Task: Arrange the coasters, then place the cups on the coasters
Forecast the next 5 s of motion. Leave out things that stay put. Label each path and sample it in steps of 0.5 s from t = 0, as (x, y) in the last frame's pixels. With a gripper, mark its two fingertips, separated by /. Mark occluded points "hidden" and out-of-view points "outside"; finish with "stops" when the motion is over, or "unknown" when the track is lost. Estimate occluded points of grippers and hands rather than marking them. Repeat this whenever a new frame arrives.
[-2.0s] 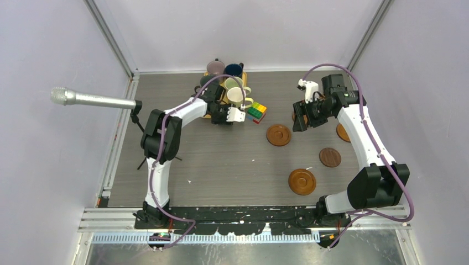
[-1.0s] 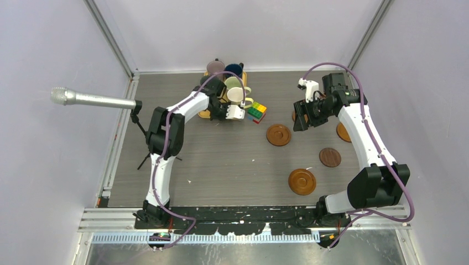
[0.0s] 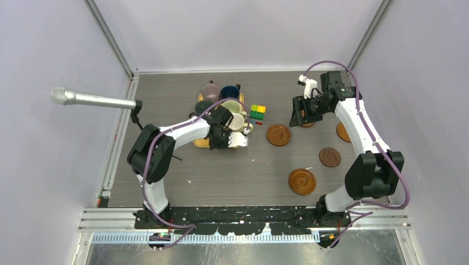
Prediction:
yellow tray: (220, 120) (222, 140) (224, 155) (224, 162) stops
navy blue mug: (230, 94) (232, 112) (236, 126) (238, 132) (238, 132) (238, 132) (238, 132) (238, 132) (239, 131) (246, 124) (295, 92)
light green mug: (232, 109) (234, 129) (237, 145) (238, 152) stops
mauve mug: (211, 92) (211, 111) (215, 126) (217, 132) stops
pale yellow mug: (236, 123) (240, 144) (245, 161) (245, 169) (241, 172) stops
dark green mug: (204, 109) (206, 129) (207, 145) (208, 151) stops
robot's left gripper: (220, 149)/(220, 149) (225, 171)/(225, 171) (226, 189)/(225, 190) (223, 193)/(217, 209) (222, 167)/(219, 189) (211, 137)/(218, 157) (201, 127)/(213, 142) (201, 124)/(213, 138) (201, 123)/(213, 137) (202, 121)/(214, 134) (203, 114)/(216, 127)
robot's right gripper: (290, 125)/(301, 123) (288, 124)/(299, 122) (287, 126)/(297, 124) (284, 124)/(294, 120) (267, 126)/(272, 117) (254, 129)/(253, 116) (252, 132)/(248, 121) (252, 133)/(249, 127) (252, 137)/(250, 132) (256, 131)/(256, 128) (310, 104)/(311, 101)

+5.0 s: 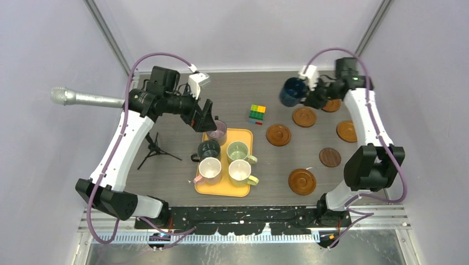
navy blue mug: (293, 92) (326, 91) (338, 91) (333, 92) (331, 94) stops
robot's left gripper: (204, 115)/(217, 127) (203, 110)/(217, 122) (199, 107)/(214, 120) (198, 107)/(213, 120) (198, 108)/(213, 120) (198, 108)/(213, 120) (198, 108)/(213, 120) (196, 105)/(213, 116) (191, 107)/(209, 118) (190, 110)/(209, 120) (190, 110)/(209, 120)
robot's right gripper: (303, 104)/(305, 101) (341, 103)/(344, 102) (341, 103)/(344, 103) (336, 106)/(339, 106) (336, 108)/(338, 107) (337, 109)/(340, 108) (335, 108)/(345, 105) (336, 99)/(352, 95) (273, 143)/(281, 132) (259, 160)/(264, 150) (250, 162)/(253, 154)

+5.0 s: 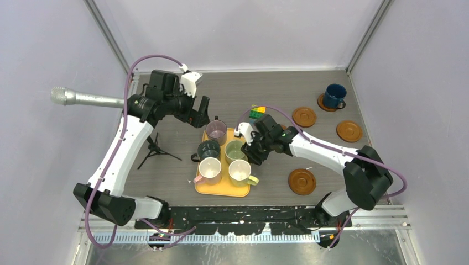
light green mug: (236, 152) (236, 151) (251, 136) (302, 107) (312, 108) stops
robot's left gripper: (190, 111)/(209, 120) (190, 111)/(208, 121) (189, 111)/(208, 121) (189, 108)/(208, 118) (188, 105)/(207, 116) (187, 105)/(206, 116) (187, 105)/(206, 116) (187, 105)/(206, 117) (187, 113)/(206, 123) (202, 118)/(220, 120) (221, 124)/(237, 128)
robot's right gripper: (249, 162)/(253, 154) (250, 161)/(251, 159) (264, 148)/(266, 145) (317, 118)/(319, 117) (317, 120)/(320, 120) (312, 123)/(315, 122) (312, 124)/(315, 123) (308, 128)/(319, 125) (312, 124)/(327, 119) (311, 118)/(326, 113) (313, 117)/(329, 112)

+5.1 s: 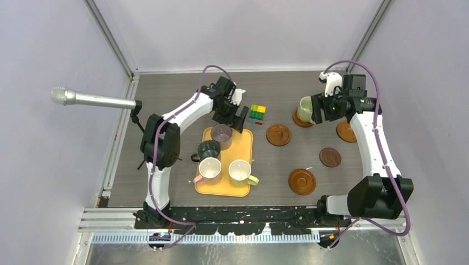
mauve mug: (221, 136) (229, 143) (230, 143) (229, 143) (228, 141) (236, 131) (266, 121) (279, 127) stops
robot's left gripper: (227, 125)/(242, 132) (241, 134)/(249, 149) (211, 99)/(225, 115) (201, 102)/(218, 116) (201, 102)/(218, 116) (203, 101)/(220, 114) (204, 100)/(221, 113) (204, 100)/(221, 112) (203, 99)/(220, 111) (202, 99)/(220, 111) (201, 105)/(218, 117)
robot's right gripper: (313, 118)/(329, 113) (297, 121)/(312, 114) (257, 141)/(264, 130) (243, 150)/(245, 139) (242, 150)/(242, 147) (248, 140)/(249, 137) (282, 136)/(284, 134) (288, 141)/(290, 140) (287, 142)/(289, 140) (285, 144)/(292, 140) (285, 148)/(298, 140)

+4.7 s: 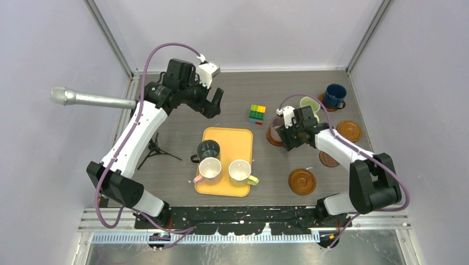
pale yellow mug: (240, 172) (240, 172) (240, 172) (240, 172) (238, 172) (243, 166) (255, 141) (305, 117) (351, 111) (359, 117) (356, 120)
robot's left gripper: (202, 99)/(220, 111) (195, 122)/(211, 135) (187, 130)/(201, 146) (188, 129)/(204, 142) (185, 127)/(202, 141) (186, 127)/(202, 141) (189, 122)/(206, 136) (195, 116)/(212, 129) (202, 109)/(217, 121) (203, 106)/(219, 117) (204, 103)/(220, 114)
robot's right gripper: (284, 146)/(295, 139) (285, 143)/(299, 134) (278, 151)/(289, 141) (258, 183)/(264, 167) (250, 182)/(256, 171) (251, 176)/(253, 173) (266, 154)/(268, 152) (310, 120)/(312, 118) (359, 128)/(361, 127) (364, 130)/(367, 130) (358, 134)/(362, 134)

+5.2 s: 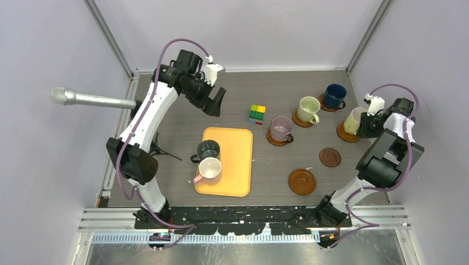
pink mug: (210, 171) (210, 171) (210, 171) (210, 171) (210, 171) (210, 171) (211, 171) (216, 171) (221, 171) (233, 164) (242, 149)
robot's left gripper: (204, 104)/(219, 115) (204, 104)/(220, 115) (205, 104)/(220, 115) (206, 104)/(221, 115) (198, 124)/(209, 140) (192, 156)/(193, 176) (191, 173)/(191, 191) (196, 172)/(199, 185) (204, 176)/(205, 179) (220, 170)/(222, 172) (230, 153)/(232, 156)
robot's right gripper: (358, 135)/(361, 134) (357, 137)/(360, 137) (355, 137)/(364, 136) (353, 134)/(371, 132) (318, 116)/(333, 110) (295, 122)/(309, 114) (289, 125)/(302, 116) (290, 125)/(303, 117) (291, 125)/(304, 117) stops

